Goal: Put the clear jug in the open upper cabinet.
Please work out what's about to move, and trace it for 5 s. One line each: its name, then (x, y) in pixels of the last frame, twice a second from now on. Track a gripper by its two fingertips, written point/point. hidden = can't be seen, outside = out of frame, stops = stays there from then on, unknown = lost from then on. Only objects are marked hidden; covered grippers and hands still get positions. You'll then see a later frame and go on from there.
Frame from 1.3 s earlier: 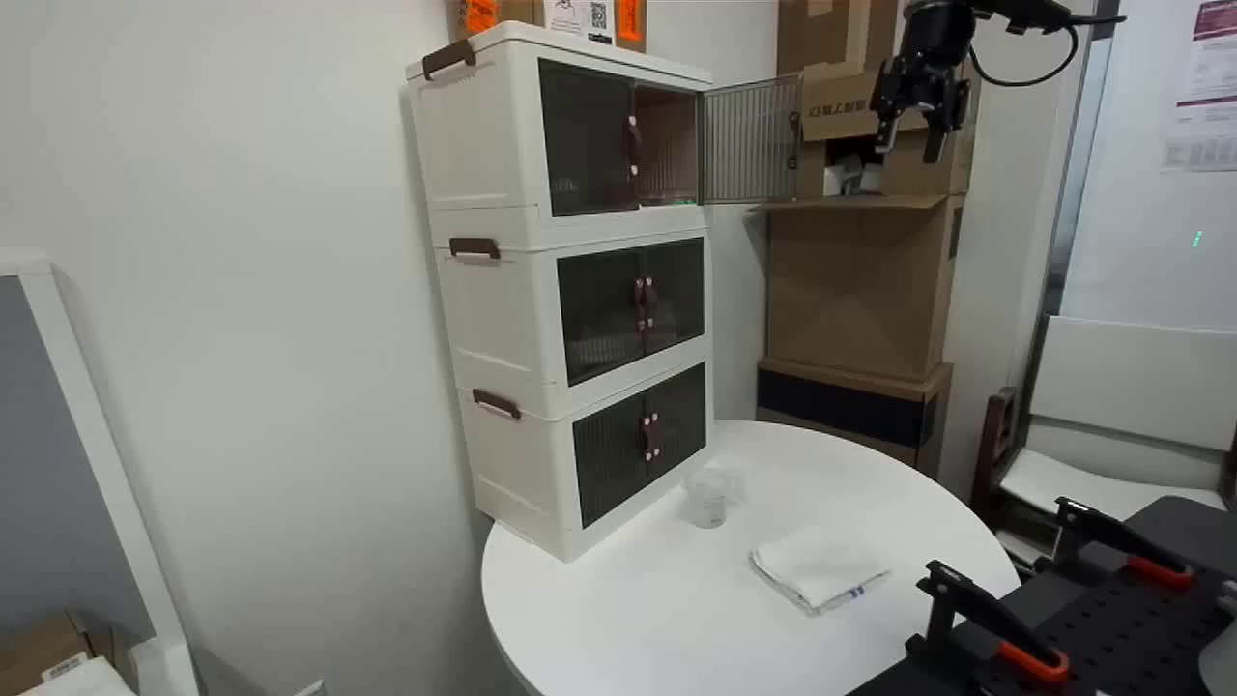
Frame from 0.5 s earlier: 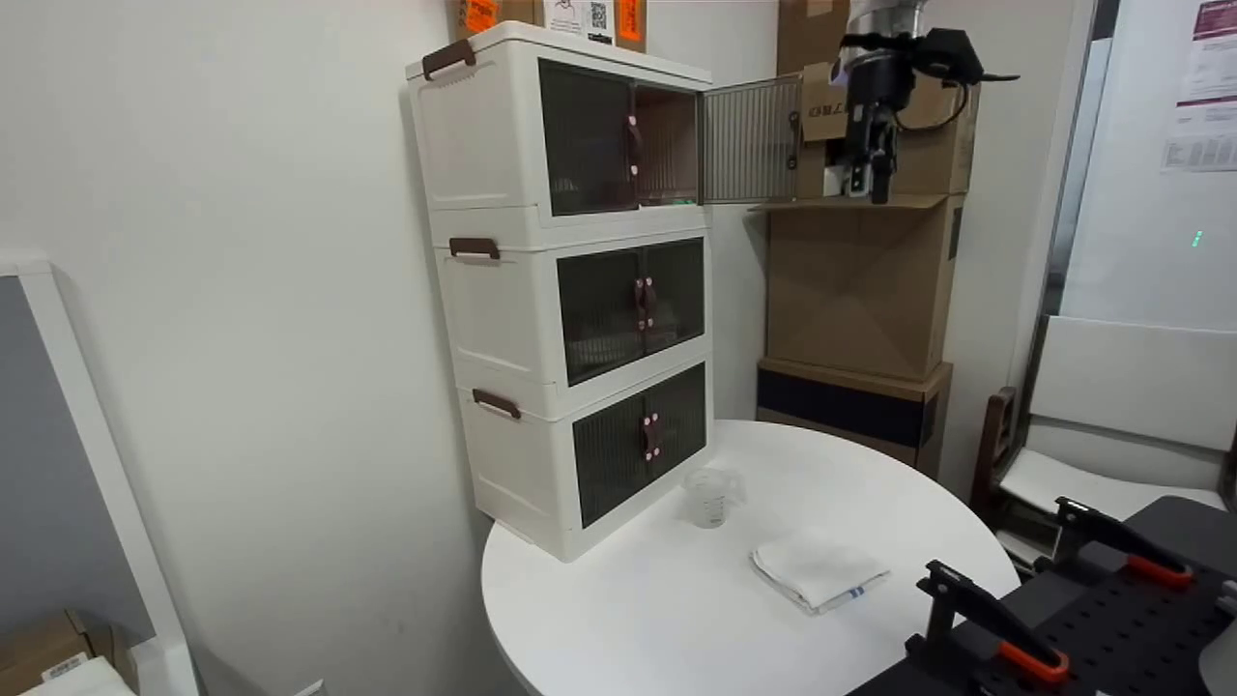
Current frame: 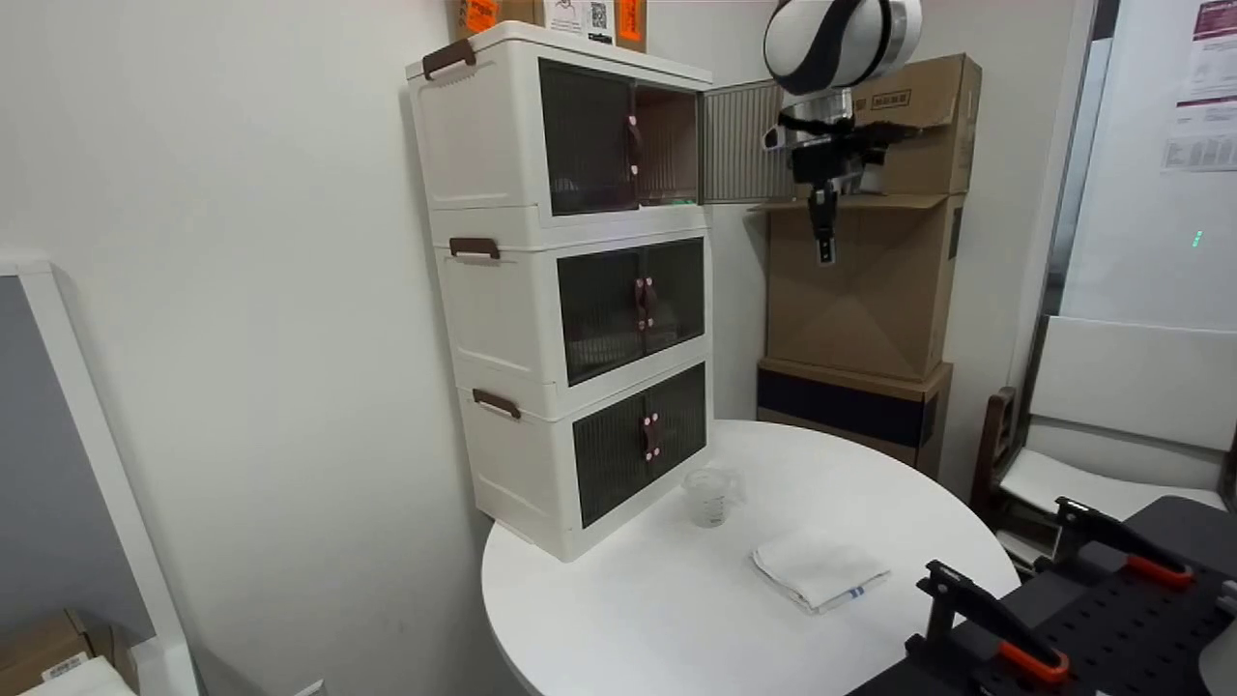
gripper: (829, 253)/(827, 265) (783, 286)/(778, 297) (787, 290)/(783, 301) (758, 310)/(770, 324) (758, 347)/(786, 363) (732, 379)/(761, 404) (735, 409)/(766, 434) (738, 428)/(769, 453) (730, 451)/(762, 476) (728, 462)/(758, 487) (724, 475)/(750, 496)

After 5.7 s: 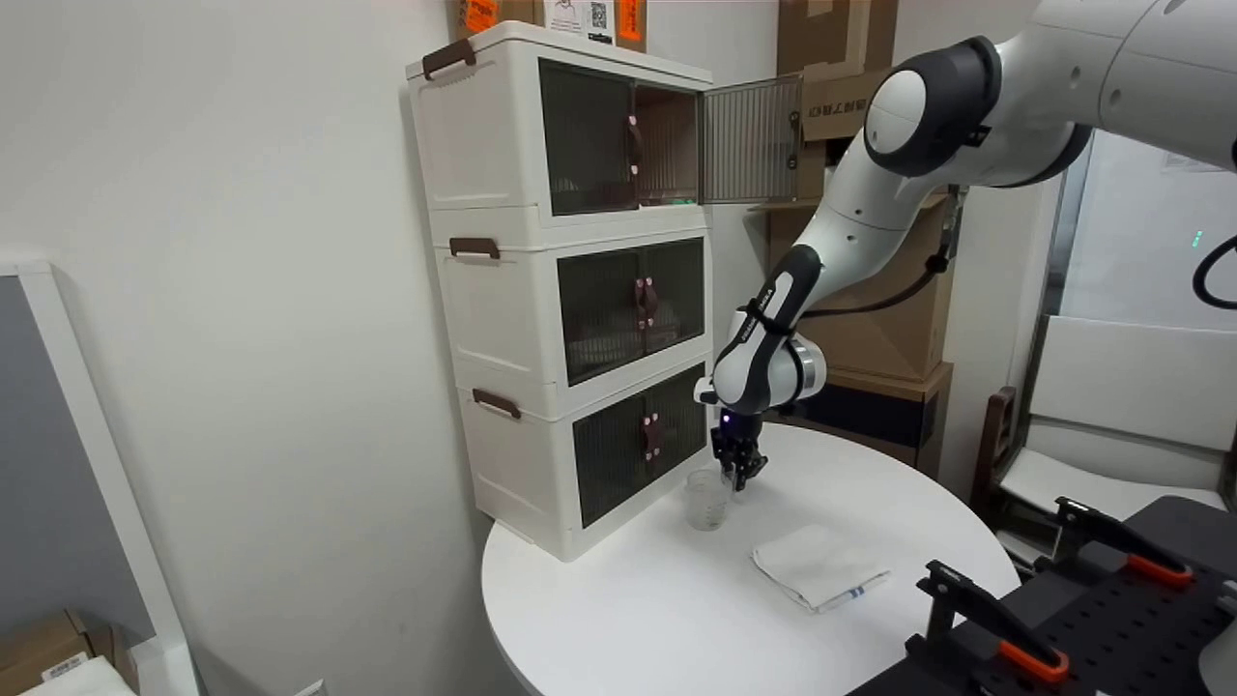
clear plastic jug: (707, 499) (692, 452) (682, 372) (697, 310) (705, 249) (701, 194) (692, 158) (677, 168) (664, 172) (657, 160) (652, 162)
gripper: (728, 482)/(737, 489) (710, 445)/(717, 453) (708, 357)/(712, 363) (730, 311)/(735, 315) (741, 237)/(744, 242) (733, 194)/(732, 201) (725, 161)/(720, 170) (708, 183)/(703, 192) (689, 184)/(684, 193) (684, 170)/(678, 178) (680, 175)/(675, 183)

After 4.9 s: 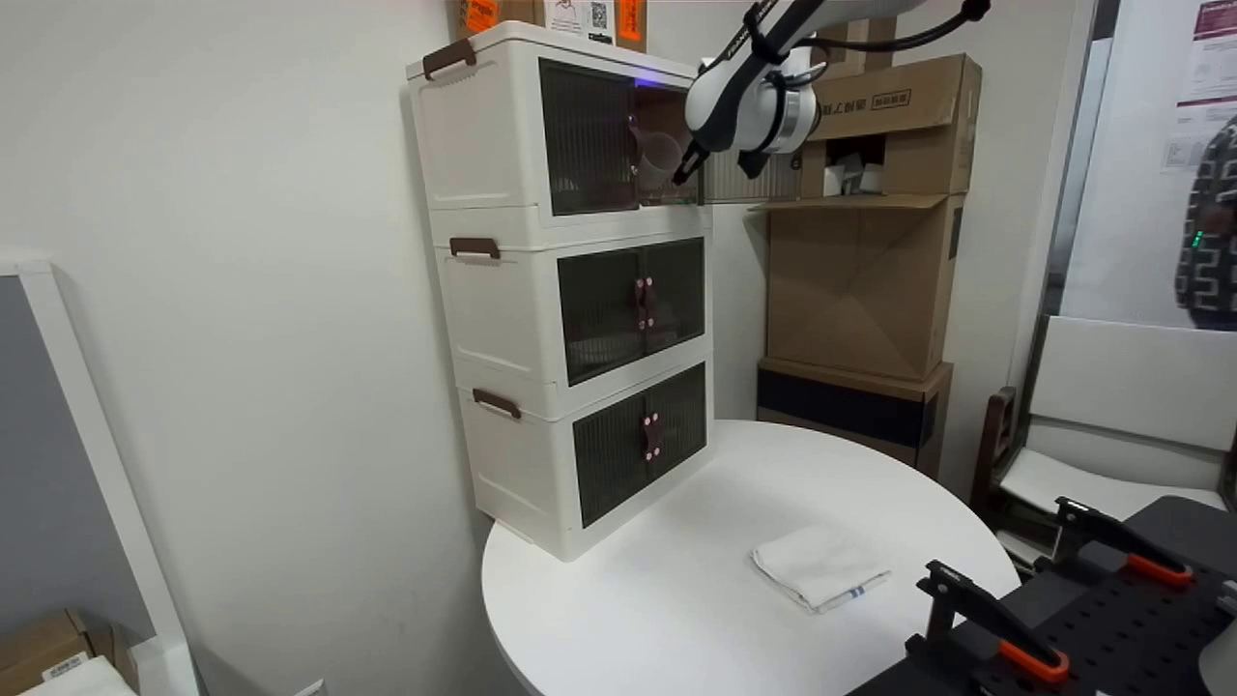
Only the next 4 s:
clear plastic jug: (653, 160) (647, 171) (634, 180) stops
gripper: (681, 173)/(675, 182) (676, 186)/(669, 195) (673, 181)/(656, 201) (670, 148)/(648, 170) (678, 106)/(654, 127) (707, 104)/(683, 123) (725, 142)/(710, 149) (763, 141)/(757, 152) (794, 100)/(782, 110)

